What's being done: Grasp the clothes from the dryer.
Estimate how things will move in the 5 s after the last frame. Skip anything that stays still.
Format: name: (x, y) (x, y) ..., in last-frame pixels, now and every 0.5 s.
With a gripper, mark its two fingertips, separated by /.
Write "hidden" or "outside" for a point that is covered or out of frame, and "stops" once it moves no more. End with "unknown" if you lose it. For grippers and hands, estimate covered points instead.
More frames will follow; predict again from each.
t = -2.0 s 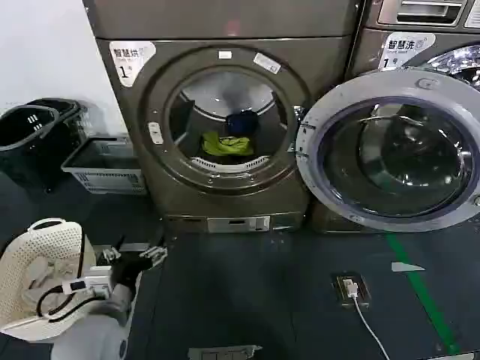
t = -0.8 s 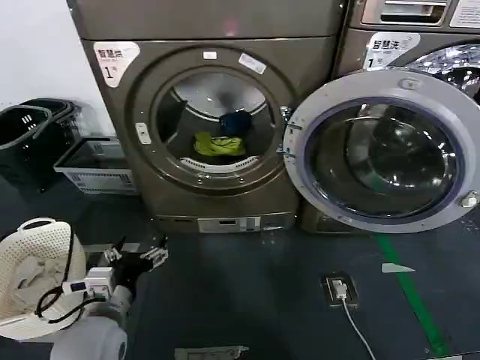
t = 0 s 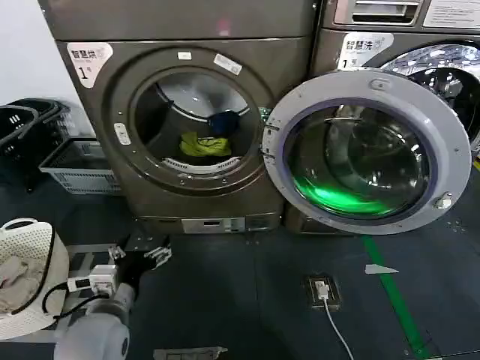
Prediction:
yellow-green garment: (205, 146) (199, 146) (200, 147) (199, 152) (199, 159) (198, 165) (197, 173) (195, 183) (193, 193) (193, 202) (193, 209)
robot's left gripper: (150, 234)/(178, 235) (156, 232)/(184, 234) (155, 232)/(183, 234) (157, 232)/(185, 235) (158, 233)/(186, 236) (159, 231)/(187, 234) (159, 232)/(187, 235) (160, 233)/(187, 235) (160, 233)/(188, 235) (162, 233)/(189, 235) (165, 228)/(192, 231)

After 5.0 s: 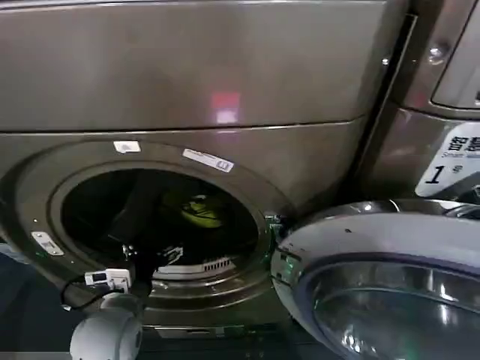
yellow-green garment: (193, 209) (193, 209) (193, 209) (193, 209) (193, 209) (193, 209) (193, 209) (193, 209) (194, 209) (196, 207) (200, 199)
robot's left gripper: (165, 229)/(192, 232) (173, 199)/(197, 201) (181, 168)/(203, 170) (185, 155)/(205, 162) (209, 176)/(211, 196) (199, 192)/(193, 211) (206, 194)/(201, 214) (215, 207)/(212, 227) (212, 222)/(212, 222) (213, 223)/(213, 223) (223, 193)/(223, 193)

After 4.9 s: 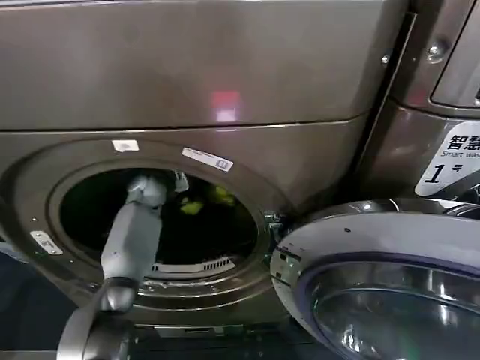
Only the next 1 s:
yellow-green garment: (201, 200) (193, 195) (185, 189)
robot's left gripper: (220, 201)/(220, 201) (215, 148)/(215, 148) (198, 147)/(198, 147)

